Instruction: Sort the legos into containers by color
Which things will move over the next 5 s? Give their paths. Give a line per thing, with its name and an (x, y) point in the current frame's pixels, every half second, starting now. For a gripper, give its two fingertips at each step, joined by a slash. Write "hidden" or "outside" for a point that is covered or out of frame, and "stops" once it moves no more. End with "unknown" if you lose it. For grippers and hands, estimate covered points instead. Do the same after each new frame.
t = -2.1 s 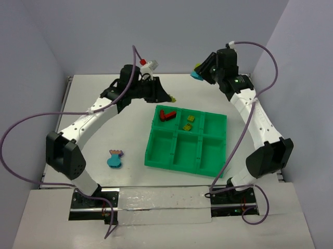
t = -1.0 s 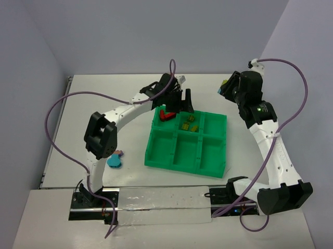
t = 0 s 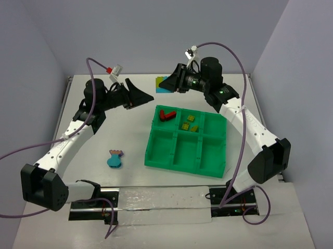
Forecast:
small lime brick: (159, 80) (153, 79) (151, 81) (148, 80) (147, 82) (147, 83) (146, 83) (151, 75) (177, 69) (201, 78) (203, 85)
long blue brick: (164, 90) (158, 90) (156, 92) (153, 90) (152, 93) (152, 94) (151, 95) (153, 100) (154, 112) (160, 125) (159, 138)
long lime brick: (164, 85) (158, 85) (155, 86) (153, 85) (152, 88) (151, 89) (151, 88) (155, 81) (178, 75) (202, 84) (204, 91)
small blue brick: (167, 80) (161, 79) (159, 81) (157, 79) (156, 82) (155, 82) (155, 82) (158, 75) (184, 71) hidden hidden
robot's left gripper: (148, 100)/(153, 97) (150, 98)/(152, 95) (152, 97)/(153, 94) (154, 96)/(154, 94) (152, 94)/(152, 92) (152, 93)/(152, 92) (151, 94)/(151, 93) (151, 100)/(151, 99) (150, 113)/(153, 112) (158, 128)/(162, 128) (151, 134)/(163, 132)
robot's right gripper: (159, 85)/(163, 85) (153, 84)/(157, 86) (151, 85)/(154, 87) (148, 84)/(151, 86) (147, 87)/(150, 88) (147, 88)/(149, 89) (147, 87)/(149, 89) (149, 79)/(151, 83) (173, 73)/(176, 77) (203, 81)/(207, 85) (205, 88)/(210, 91)

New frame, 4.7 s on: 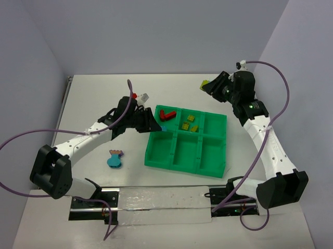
small lime brick: (206, 83) (202, 86) (186, 94) (167, 102) (160, 104) (159, 104) (158, 104) (157, 105) (155, 104) (148, 96) (169, 101)
long blue brick: (161, 129) (158, 143) (158, 147) stops
long lime brick: (206, 89) (204, 91) (189, 100) (171, 107) (165, 108) (164, 108) (164, 108) (163, 109) (161, 109) (168, 109) (204, 105)
small blue brick: hidden (207, 88) (193, 94) (174, 100) (168, 101) (166, 101) (166, 101) (165, 102) (162, 102) (171, 102) (207, 100)
robot's left gripper: (157, 129)/(161, 129) (149, 134)/(162, 132) (149, 103)/(158, 99) (155, 102)/(156, 100) (156, 107)/(157, 107) (160, 108)/(160, 108) (160, 108)/(160, 108) (159, 105)/(160, 105) (156, 104)/(156, 104) (144, 95)/(145, 94) (169, 100)/(173, 99)
robot's right gripper: (204, 86)/(209, 90) (204, 89)/(209, 92) (187, 98)/(191, 98) (165, 110)/(167, 109) (161, 109)/(163, 107) (160, 109)/(161, 107) (160, 109)/(161, 108) (159, 111)/(161, 109) (157, 110)/(159, 108) (159, 112)/(161, 111) (213, 101)/(219, 103)

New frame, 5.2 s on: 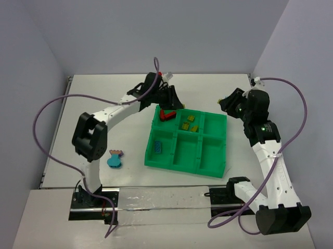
small lime brick: (183, 106) (187, 121) (192, 121) (193, 121) (193, 121) (193, 121) (193, 121) hidden hidden hidden (193, 121)
long lime brick: (224, 103) (227, 104) (207, 100) (178, 107) (173, 108) (156, 99) (136, 111) (130, 122) (125, 131) (121, 127) (121, 127)
small blue brick: (227, 99) hidden (208, 95) (182, 102) (176, 102) (158, 93) hidden hidden hidden hidden (118, 127)
robot's left gripper: (178, 108)/(183, 107) (183, 113)/(193, 112) (176, 110)/(183, 109) (159, 99)/(162, 97) (155, 104)/(157, 101) (141, 108)/(143, 99) (108, 113)/(112, 104) (101, 121)/(107, 113) (101, 125)/(107, 116) (101, 127)/(107, 118) (110, 120)/(118, 111)
robot's right gripper: (221, 102)/(227, 104) (224, 103)/(230, 106) (210, 101)/(215, 103) (171, 107)/(174, 107) (170, 108)/(173, 108) (163, 95)/(168, 95) (135, 114)/(140, 113) (129, 124)/(134, 123) (121, 134)/(133, 130) (121, 121)/(134, 116) (151, 107)/(165, 103)

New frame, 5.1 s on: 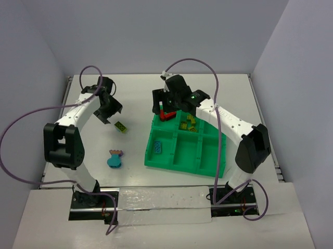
long lime brick: (121, 127) (121, 127) (121, 127) (121, 127) (123, 126) (130, 116) (137, 97) stops
small blue brick: (118, 127) (118, 127) (118, 127) (118, 127) hidden (131, 112) (140, 92) (143, 92) stops
robot's left gripper: (110, 122)/(119, 113) (112, 128)/(122, 120) (115, 128)/(124, 122) (116, 129)/(123, 124) (118, 128)/(122, 125) (127, 113)/(132, 110) (135, 97)/(137, 94) (138, 95)/(138, 94) stops
robot's right gripper: (153, 111)/(167, 108) (153, 110)/(167, 107) (153, 110)/(167, 107) (153, 110)/(167, 107) (153, 110)/(167, 107) (155, 108)/(169, 106) (159, 100)/(170, 98) (148, 99)/(153, 98) (143, 91)/(146, 92) (141, 89)/(142, 90) (141, 89)/(142, 90)

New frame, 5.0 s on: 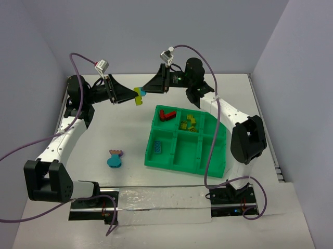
long lime brick: (138, 96) (139, 97) (139, 97) (139, 97) (139, 97) (140, 97) (155, 102) (186, 113) (186, 117) (185, 118) hidden
small blue brick: (143, 92) (144, 93) (144, 92) (144, 92) (145, 92) (155, 95) (185, 101) (221, 108) hidden hidden hidden
robot's left gripper: (137, 95)/(138, 93) (138, 95)/(138, 94) (138, 95)/(139, 94) (138, 95)/(139, 94) (138, 95)/(139, 94) (138, 95)/(139, 94) (157, 95)/(159, 94) (183, 112)/(187, 111) (180, 114)/(191, 112) (162, 101)/(176, 99) (101, 119)/(115, 109)
robot's right gripper: (141, 89)/(142, 90) (138, 92)/(139, 93) (138, 94)/(139, 96) (140, 95)/(142, 97) (142, 93)/(143, 95) (153, 96)/(154, 97) (186, 98)/(190, 99) (218, 111)/(224, 113) (217, 119)/(223, 121) (192, 125)/(198, 125) (167, 140)/(172, 138)

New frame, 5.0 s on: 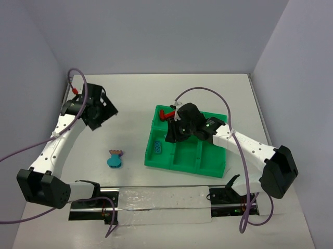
teal, brown and purple lego stack: (115, 159) (115, 159) (115, 159) (115, 159) (116, 158) (116, 158) (116, 158) (116, 158) (118, 149) (121, 134) (123, 131)
robot's left gripper: (101, 124)/(115, 114) (99, 156)/(112, 145) (105, 157)/(116, 150) (105, 156)/(121, 151) (111, 155)/(125, 152) (126, 135)/(138, 132) (112, 142)/(127, 134) (107, 167)/(119, 155) (113, 159)/(124, 148) (116, 132)/(128, 124) (116, 129)/(126, 117)
robot's right gripper: (166, 140)/(172, 138) (161, 141)/(169, 137) (158, 136)/(168, 132) (159, 134)/(169, 130) (160, 133)/(170, 129) stops

